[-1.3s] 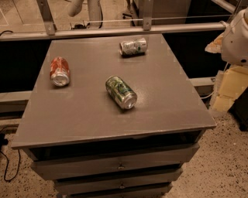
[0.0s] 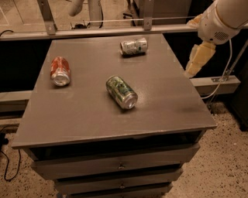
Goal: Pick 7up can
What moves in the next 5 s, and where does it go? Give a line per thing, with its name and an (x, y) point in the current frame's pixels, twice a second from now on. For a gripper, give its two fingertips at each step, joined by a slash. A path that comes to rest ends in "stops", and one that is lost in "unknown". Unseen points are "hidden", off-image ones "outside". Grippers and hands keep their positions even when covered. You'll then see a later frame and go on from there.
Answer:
silver and green 7up can: (133, 47) (133, 47) (133, 47) (133, 47) (133, 47) (133, 47) (133, 47) (132, 47) (129, 46) (127, 47) (131, 41)
robot gripper with yellow fingers: (188, 75)/(188, 24) (171, 68)/(174, 22) (155, 61)/(161, 21) (142, 57)/(151, 21) (136, 58)/(147, 26) (130, 58)/(143, 30) (127, 58)/(139, 35) (127, 58)/(135, 39) (128, 53)/(131, 44) (128, 53)/(130, 44) (132, 48)/(133, 37)

